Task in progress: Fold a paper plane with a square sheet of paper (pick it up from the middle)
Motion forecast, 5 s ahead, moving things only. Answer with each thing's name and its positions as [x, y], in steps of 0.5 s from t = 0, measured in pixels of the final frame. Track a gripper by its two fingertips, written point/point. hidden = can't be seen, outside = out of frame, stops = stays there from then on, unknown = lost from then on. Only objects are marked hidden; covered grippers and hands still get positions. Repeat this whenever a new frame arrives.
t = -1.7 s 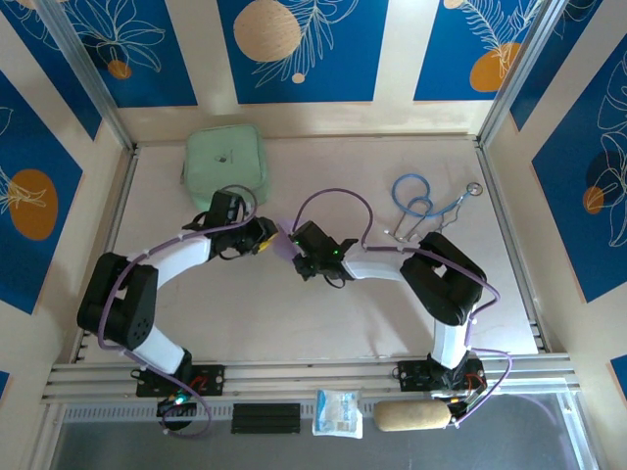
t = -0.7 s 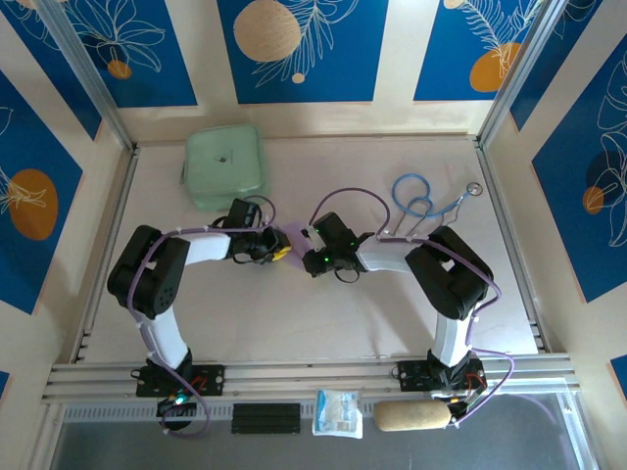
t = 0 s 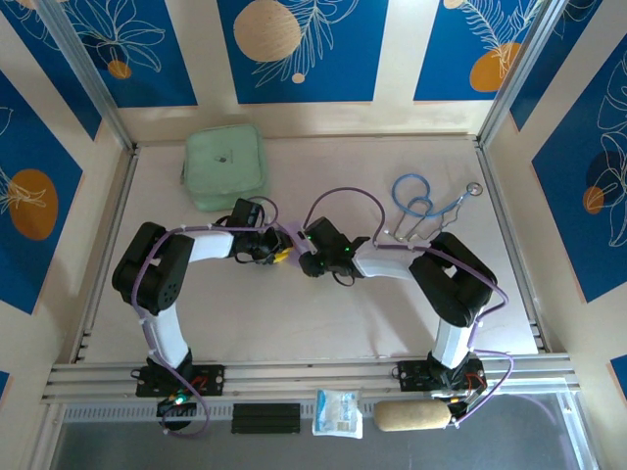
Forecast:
robot's right gripper: [307, 262]/[316, 258] [309, 260]/[317, 255] [312, 259]/[316, 256] [310, 261]/[311, 261] [307, 261]/[308, 261] stops

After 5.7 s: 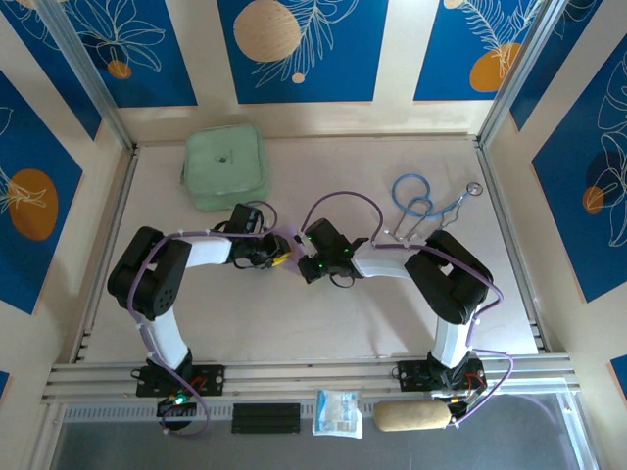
robot's left gripper: [286, 258]/[291, 253] [280, 252]/[286, 247] [282, 252]/[285, 249] [288, 252]/[291, 250] [295, 250]/[297, 248] [298, 248]/[300, 246] [300, 245]/[302, 243] [296, 244]/[298, 242] [299, 246]/[301, 245] stops

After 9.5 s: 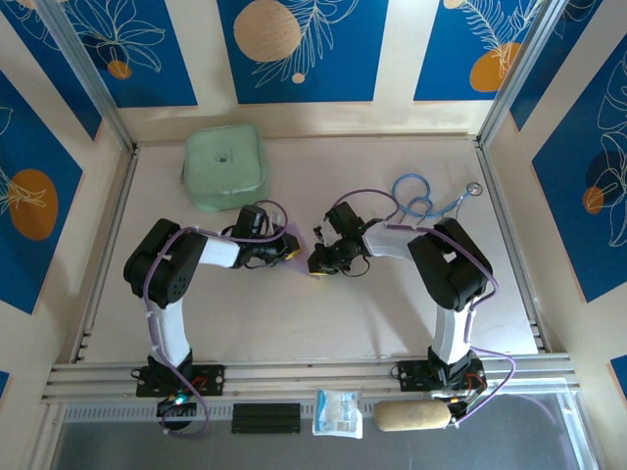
robot's left gripper: [301, 249]/[302, 249] [301, 249]/[302, 249] [301, 250]/[302, 249] [300, 250]/[301, 249] [300, 250]/[301, 249] [300, 250]/[301, 249] [294, 246]/[295, 245] [290, 243]/[291, 242] [265, 224]/[267, 224] [284, 229]/[285, 228] [290, 245]/[290, 245]

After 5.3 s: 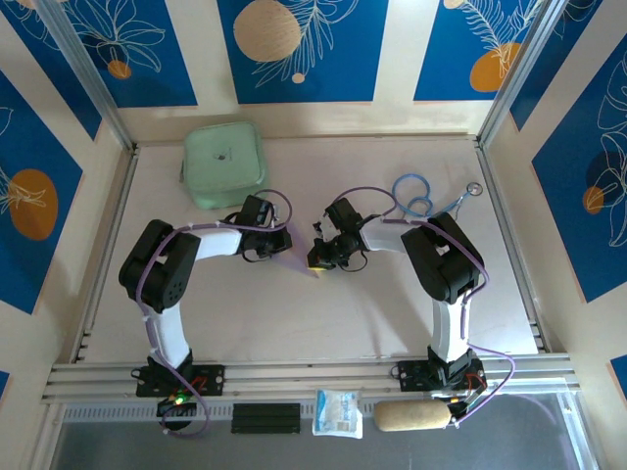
robot's left gripper: [289, 245]/[289, 245] [289, 245]/[289, 245] [290, 244]/[290, 244] [290, 244]/[290, 244] [290, 244]/[290, 244] [291, 244]/[291, 244] [290, 244]/[291, 244] [291, 244]/[291, 244] [283, 231]/[290, 227] [268, 251]/[278, 240] [267, 248]/[279, 235]
robot's right gripper: [311, 269]/[312, 269] [308, 267]/[308, 267] [302, 260]/[302, 260] [299, 259]/[299, 259] [314, 271]/[315, 271] [317, 274]/[317, 274] [307, 263]/[307, 264] [322, 279]/[322, 279] [315, 248]/[322, 249] [305, 243]/[313, 244] [303, 241]/[304, 241]

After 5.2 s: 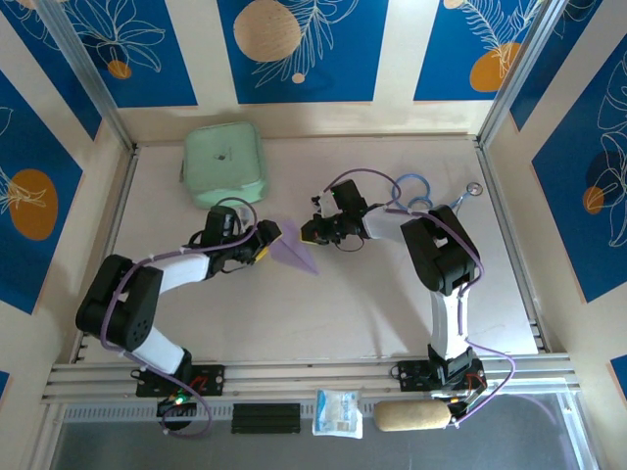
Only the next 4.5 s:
purple paper plane: [290, 245] [291, 232] [291, 223] [290, 220] [289, 218] [282, 218] [266, 221] [256, 226] [262, 232] [267, 238]
robot's left gripper: [267, 247]/[280, 233] [274, 235]/[285, 221] [291, 226]/[295, 217] [294, 218]/[295, 214] [294, 216]/[295, 215] [293, 223]/[293, 223] [266, 214]/[268, 214] [266, 226]/[267, 227] [274, 238]/[276, 239] [284, 241]/[293, 245]
robot's right gripper: [301, 238]/[302, 238] [302, 216]/[303, 216] [302, 214]/[302, 214] [304, 214]/[304, 214] [304, 214]/[305, 215] [321, 206]/[327, 211] [345, 211]/[355, 216] [364, 215]/[374, 221] [367, 220]/[377, 226] [367, 221]/[377, 227]

